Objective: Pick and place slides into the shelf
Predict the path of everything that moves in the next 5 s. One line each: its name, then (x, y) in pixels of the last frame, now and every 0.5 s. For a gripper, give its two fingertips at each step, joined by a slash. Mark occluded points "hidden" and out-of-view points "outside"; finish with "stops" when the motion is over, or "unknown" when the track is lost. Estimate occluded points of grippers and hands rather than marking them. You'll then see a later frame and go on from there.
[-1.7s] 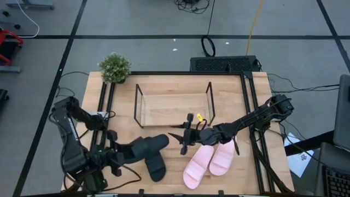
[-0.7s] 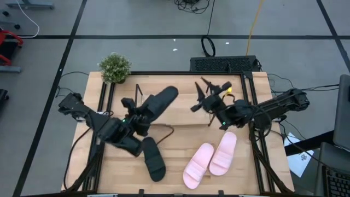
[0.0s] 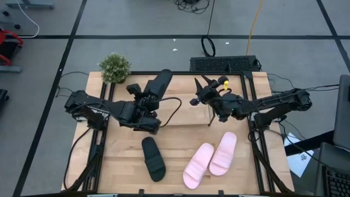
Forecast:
black slide sandal: (156, 91) (159, 97) (162, 101) (164, 104) (164, 106) (159, 107) (155, 109) (155, 108) (152, 107) (150, 107) (150, 108)
robot's left gripper: (151, 89)/(151, 89) (155, 101)/(155, 101) (156, 100)/(156, 100) (162, 105)/(162, 105) (157, 107)/(157, 107) (152, 109)/(152, 109) (151, 110)/(151, 110) (151, 108)/(151, 108) (149, 108)/(149, 108) (143, 111)/(143, 111) (143, 113)/(143, 113)
robot's right gripper: (195, 78)/(200, 74) (187, 82)/(190, 77) (192, 81)/(195, 76) (193, 83)/(196, 77) (194, 85)/(197, 80) stops

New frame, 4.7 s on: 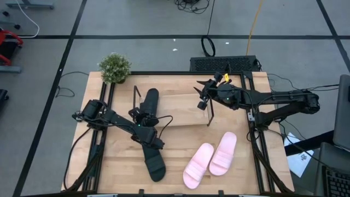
robot's left gripper: (144, 112)/(144, 112) (142, 113)/(142, 113) (146, 114)/(147, 115) (149, 116)/(150, 117) (149, 117)/(150, 119) (148, 115)/(152, 120) (149, 115)/(153, 121) (154, 122)/(158, 131) (154, 160)/(158, 169) (159, 166)/(163, 176) (138, 155)/(143, 164)
robot's right gripper: (194, 87)/(197, 82) (194, 86)/(196, 81) (193, 85)/(196, 81) (192, 87)/(195, 82) (192, 88)/(194, 83) (192, 88)/(195, 82) (191, 89)/(195, 82) (191, 89)/(195, 82) (191, 89)/(195, 82) (191, 89)/(195, 82) (190, 119)/(188, 112)

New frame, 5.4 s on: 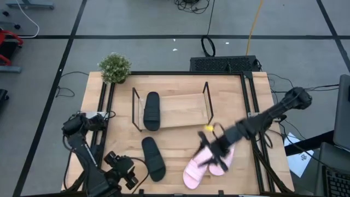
robot's left gripper: (127, 159)/(134, 167) (127, 160)/(134, 168) (130, 161)/(136, 170) (130, 162)/(136, 170) (130, 162)/(137, 171) (131, 161)/(137, 170) (131, 161)/(137, 170) (132, 162)/(138, 170) (133, 162)/(140, 171) stops
robot's right gripper: (197, 167)/(192, 159) (186, 196)/(182, 189) (167, 188)/(164, 181) (164, 174)/(162, 168) (165, 176)/(162, 170) (161, 173)/(159, 167) (161, 174)/(159, 168) (159, 170)/(157, 163) (159, 163)/(157, 157) (158, 158)/(157, 156) (159, 159)/(159, 159)

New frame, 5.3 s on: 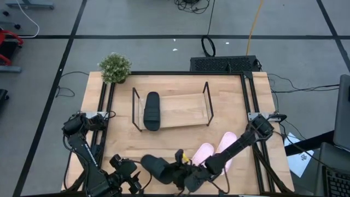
black slide sandal: (157, 169) (166, 158) (168, 121) (170, 118) (171, 114) (170, 113) (168, 113) (166, 113) stops
robot's left gripper: (134, 164)/(140, 172) (134, 164)/(140, 172) (131, 161)/(137, 170) (128, 159)/(134, 167) (128, 159)/(135, 167) (128, 158)/(135, 167) (129, 158)/(136, 166) (129, 158)/(136, 166) (132, 156)/(137, 166) (121, 153)/(128, 160) (119, 155)/(126, 162)
robot's right gripper: (165, 166)/(165, 166) (176, 156)/(176, 156) (173, 124)/(173, 124) (176, 114)/(176, 114) (175, 114)/(175, 114) (173, 114)/(173, 114) (170, 117)/(170, 117) (168, 117)/(168, 117) stops

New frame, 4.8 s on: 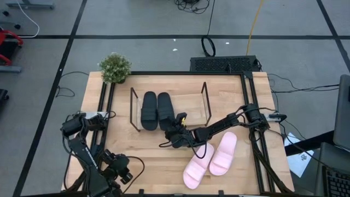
robot's left gripper: (119, 155)/(126, 162) (119, 155)/(126, 162) (120, 155)/(127, 162) (121, 156)/(128, 163) (121, 156)/(128, 164) (121, 156)/(128, 164) (123, 159)/(129, 166) (144, 166)/(148, 176) (177, 174)/(176, 186) (185, 178)/(183, 189) (191, 176)/(188, 186)
robot's right gripper: (168, 116)/(168, 116) (167, 118)/(167, 118) (165, 119)/(165, 119) (164, 121)/(165, 120) (164, 123)/(165, 119) (164, 130)/(166, 125) (182, 156)/(184, 152) (202, 183)/(205, 178) (210, 192)/(213, 186) stops

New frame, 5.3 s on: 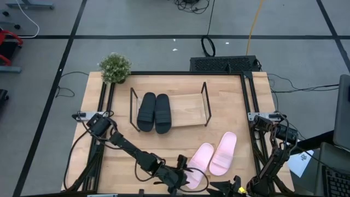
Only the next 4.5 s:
pink slide sandal: (198, 166) (198, 164) (199, 159) (199, 156) (199, 155) (199, 157) (198, 154) (194, 136) (193, 118) (189, 110)
robot's left gripper: (193, 174)/(189, 184) (192, 167)/(190, 177) (191, 161)/(190, 171) (192, 158)/(191, 167) (192, 158)/(192, 160) (193, 164)/(193, 164) (185, 157)/(185, 157) (187, 142)/(187, 142) (189, 127)/(189, 127) (186, 117)/(186, 117)
robot's right gripper: (207, 189)/(210, 183) (206, 188)/(209, 182) (206, 187)/(209, 182) (206, 187)/(209, 182) (205, 186)/(208, 180) (204, 185)/(207, 180) (204, 185)/(207, 179) (206, 173)/(210, 167) (213, 159)/(217, 152) (212, 157)/(216, 150)

